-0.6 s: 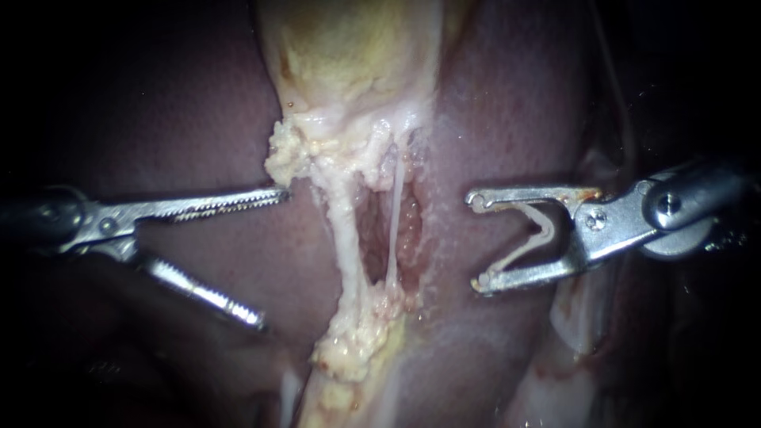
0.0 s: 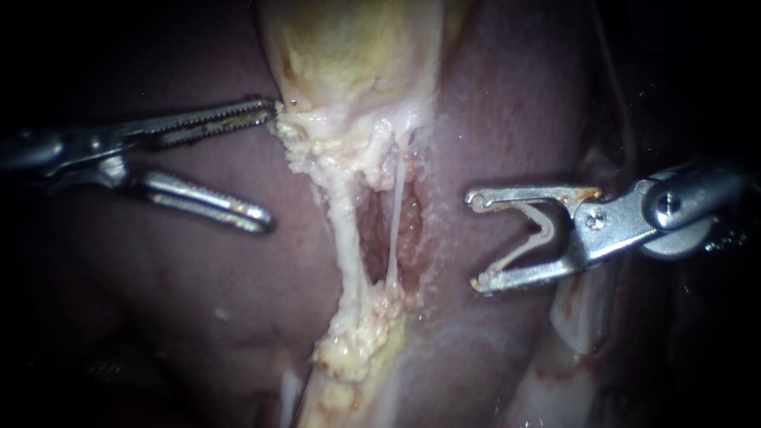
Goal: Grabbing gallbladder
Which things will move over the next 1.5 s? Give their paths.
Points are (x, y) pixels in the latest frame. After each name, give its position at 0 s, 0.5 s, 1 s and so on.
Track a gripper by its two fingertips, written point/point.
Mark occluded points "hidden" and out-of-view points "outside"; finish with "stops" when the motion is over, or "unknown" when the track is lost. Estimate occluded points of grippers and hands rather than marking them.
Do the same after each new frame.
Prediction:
yellowish gallbladder: (354, 67) (361, 67) (358, 67) (335, 57)
left gripper: (276, 108)/(271, 225) (302, 84)/(319, 171) (304, 127)/(312, 143) (260, 81)/(265, 92)

